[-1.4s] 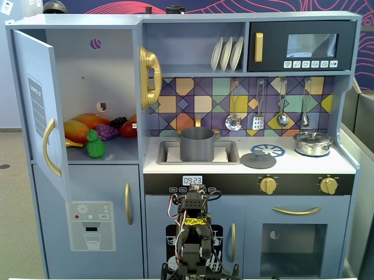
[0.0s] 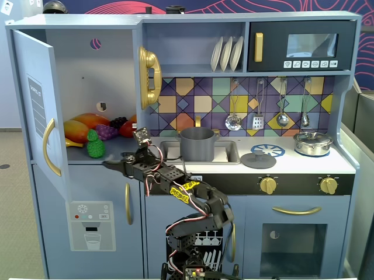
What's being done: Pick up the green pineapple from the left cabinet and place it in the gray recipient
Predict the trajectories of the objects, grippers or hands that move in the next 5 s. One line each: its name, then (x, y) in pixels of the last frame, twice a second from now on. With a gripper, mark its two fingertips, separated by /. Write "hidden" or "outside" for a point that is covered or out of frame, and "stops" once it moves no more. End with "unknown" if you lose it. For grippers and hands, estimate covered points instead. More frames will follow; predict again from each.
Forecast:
green toy pineapple: (95, 145) (95, 145) (95, 145) (95, 144) (95, 143) (102, 136) (136, 117) hidden hidden hidden hidden
black robot gripper: (102, 163)/(104, 162) (94, 158)/(103, 155) (86, 153)/(102, 149) (79, 149)/(101, 145) (79, 148)/(100, 144) (89, 141)/(105, 136) (124, 122)/(140, 119) (170, 115)/(186, 114) (186, 118)/(201, 118) (187, 120)/(206, 120) (186, 135)/(206, 135)

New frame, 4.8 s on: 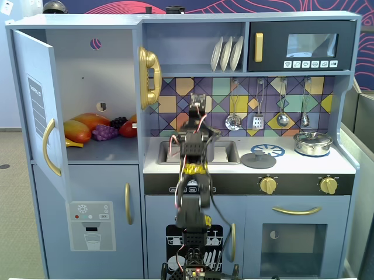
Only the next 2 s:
black robot gripper: (187, 121)/(209, 121) (189, 158)/(201, 158) (192, 187)/(195, 187) (193, 194)/(196, 194) (193, 194)/(195, 194)

